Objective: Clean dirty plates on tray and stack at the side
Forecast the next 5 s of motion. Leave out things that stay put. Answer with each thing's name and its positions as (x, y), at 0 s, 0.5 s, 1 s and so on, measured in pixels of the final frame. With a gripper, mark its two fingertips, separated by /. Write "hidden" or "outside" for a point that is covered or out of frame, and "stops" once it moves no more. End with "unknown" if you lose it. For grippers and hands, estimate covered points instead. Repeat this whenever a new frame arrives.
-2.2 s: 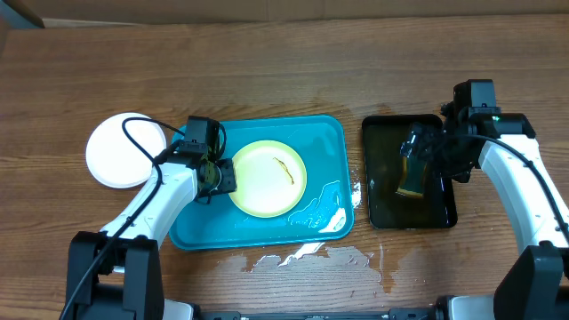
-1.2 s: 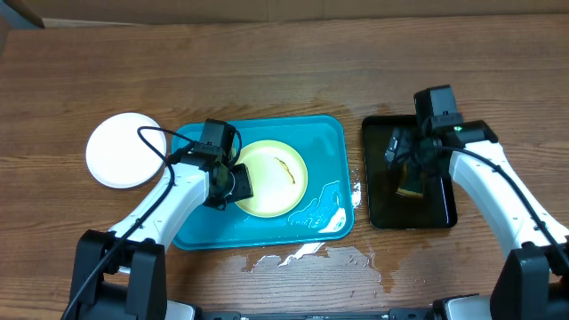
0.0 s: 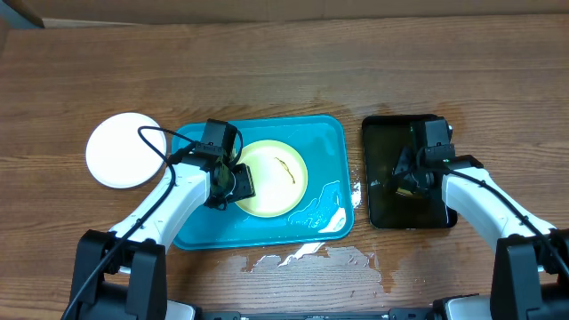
yellow-green plate: (270, 179) (270, 179) (270, 179) (272, 177) (273, 177) (274, 177) (272, 183) (271, 187) (272, 188) (273, 190) (275, 184)
yellow and green sponge: (410, 178) (407, 179) (403, 181) (404, 181) (404, 183) (405, 182) (403, 178) (401, 175) (401, 175) (400, 174) (358, 167)
robot's left gripper: (228, 196)/(251, 189) (227, 195)/(249, 189) (228, 195)/(247, 189) (226, 194)/(246, 188) (229, 194)/(243, 190) (234, 193)/(237, 192) stops
robot's right gripper: (405, 162)/(426, 171) (413, 169)/(414, 170) (399, 185)/(412, 190) (396, 163)/(425, 174) (397, 165)/(422, 174) (411, 172)/(412, 172) (406, 165)/(407, 165) (404, 164)/(404, 164) (404, 163)/(404, 163) (403, 163)/(404, 163) (366, 150)/(366, 150)

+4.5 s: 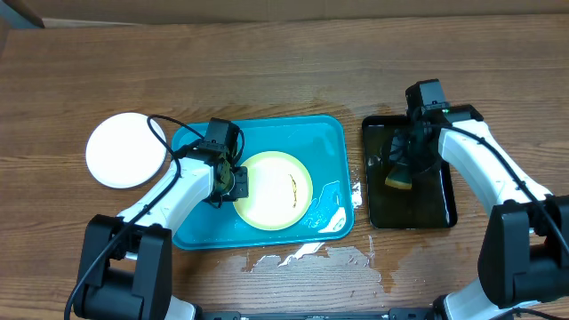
yellow-green plate: (273, 190) (275, 184) (278, 177) (279, 174) stops
yellow and green sponge: (400, 174) (358, 167) (317, 170) (297, 173) (294, 172) (294, 173) (296, 178) (298, 173) (298, 171) (291, 151) (283, 144)
robot's left gripper: (234, 192)/(234, 192) (233, 190)/(233, 190) (241, 184)/(241, 184) (242, 185)/(242, 184) (239, 185)/(245, 183) (242, 184)/(242, 184) stops
robot's right gripper: (403, 163)/(404, 163) (366, 150)/(366, 150) (309, 166)/(309, 166) (295, 159)/(296, 159) (289, 167)/(313, 166) (292, 178)/(314, 176) (306, 184)/(306, 184) (309, 177)/(309, 177) (309, 170)/(309, 170) (308, 160)/(308, 160) (300, 156)/(301, 156)

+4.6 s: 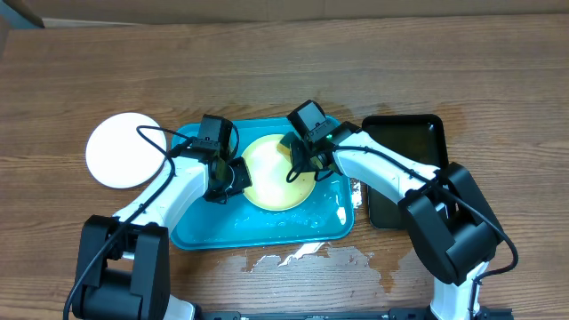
yellow-green plate: (278, 172) (278, 172) (278, 172) (280, 176) (281, 182) (280, 190) (281, 192) (282, 183) (282, 177) (282, 178) (283, 183)
yellow and green sponge: (290, 148) (281, 143) (275, 141) (280, 138) (287, 141) (294, 154) (297, 159) (292, 142) (289, 127) (291, 140) (303, 167)
robot's right gripper: (307, 159)/(307, 159) (298, 156)/(298, 156) (289, 155)/(289, 155) (285, 144)/(285, 144) (302, 159)/(302, 159) (302, 176)/(302, 176) (308, 179)/(308, 179) (300, 152)/(300, 152) (296, 142)/(296, 142) (299, 159)/(299, 159) (313, 181)/(313, 181)

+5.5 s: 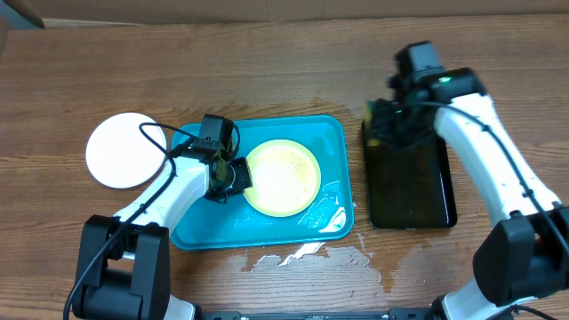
yellow-green plate: (282, 178) (276, 177) (273, 173) (276, 163) (279, 154) (294, 152) (294, 151) (290, 156) (288, 164) (285, 172) (283, 171)
yellow and green sponge: (375, 124) (402, 141) (418, 151) (418, 150) (418, 149) (418, 149) (416, 149) (402, 148) (384, 147) (365, 147) (296, 155)
robot's left gripper: (242, 186)/(242, 186) (241, 185)/(242, 185) (229, 170)/(229, 170) (231, 160)/(231, 160) (244, 142)/(244, 142) (285, 136)/(285, 136) (287, 134)/(287, 134) (263, 155)/(263, 155) (251, 174)/(260, 174) (248, 179)/(262, 179) (240, 172)/(248, 170)
robot's right gripper: (379, 138)/(379, 138) (422, 154)/(422, 154) (420, 163)/(420, 163) (420, 164)/(420, 164) (420, 163)/(420, 163) (420, 163)/(420, 163) (419, 162)/(419, 162) (415, 161)/(416, 162) (406, 157)/(409, 159) (362, 160)/(363, 160) (303, 175)/(303, 175)

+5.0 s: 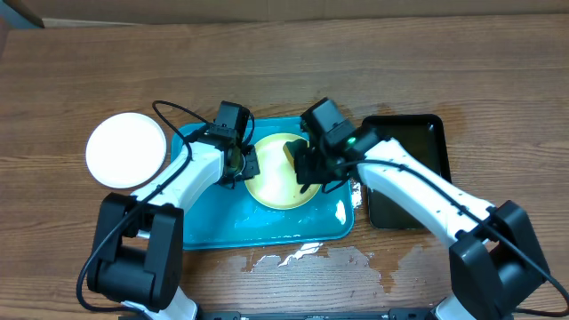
yellow-green plate: (283, 171) (284, 165) (285, 165) (288, 165) (283, 162) (277, 144) (285, 147) (285, 149) (281, 148) (285, 140) (288, 134)
yellow and green sponge: (296, 155) (288, 175) (302, 170) (336, 138) (402, 126) (425, 131) (423, 130) (416, 129) (380, 133) (316, 151) (302, 165)
robot's left gripper: (240, 172)/(248, 170) (248, 172)/(248, 172) (249, 172)/(249, 172) (250, 172)/(250, 172) (240, 163)/(240, 163) (240, 143)/(240, 143) (259, 146)/(259, 146) (251, 150)/(252, 150) (236, 148)/(236, 148) (246, 137)/(246, 137) (248, 131)/(248, 131)
robot's right gripper: (303, 175)/(303, 175) (293, 198)/(293, 198) (305, 186)/(305, 186) (341, 143)/(341, 143) (414, 137)/(414, 137) (428, 140)/(429, 141) (428, 141)/(430, 142) (417, 141)/(418, 142) (393, 145)/(394, 145) (316, 172)/(316, 172) (297, 186)/(297, 186)

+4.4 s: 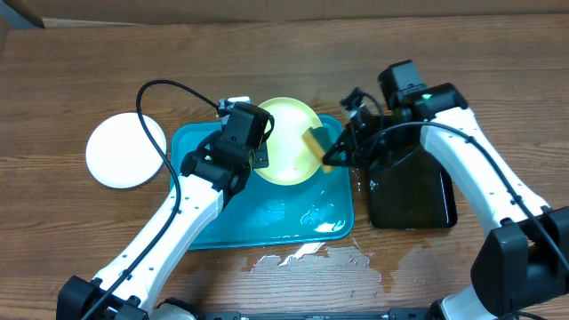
yellow-green plate: (284, 141) (287, 135) (290, 130) (290, 127) (289, 125) (250, 128) (244, 126) (179, 136) (115, 146) (114, 153) (126, 150)
yellow and green sponge: (318, 148) (304, 162) (295, 172) (301, 162) (317, 127) (365, 128) (388, 148) (394, 149) (400, 151) (403, 152) (393, 165)
robot's left gripper: (244, 142)/(245, 142) (248, 131)/(248, 131) (248, 131)/(249, 131) (249, 131)/(249, 131) (248, 132)/(248, 132) (211, 134)/(211, 134) (205, 138)/(206, 138) (189, 139)/(189, 139) (76, 180)/(76, 180) (80, 181)/(88, 166) (123, 180)/(132, 151)
robot's right gripper: (326, 165)/(326, 165) (296, 183)/(296, 183) (302, 187)/(302, 187) (308, 176)/(308, 176) (323, 142)/(323, 142) (361, 142)/(361, 142) (388, 160)/(389, 161) (405, 160)/(406, 161) (405, 155)/(407, 156) (405, 155)/(407, 156) (392, 149)/(420, 161)

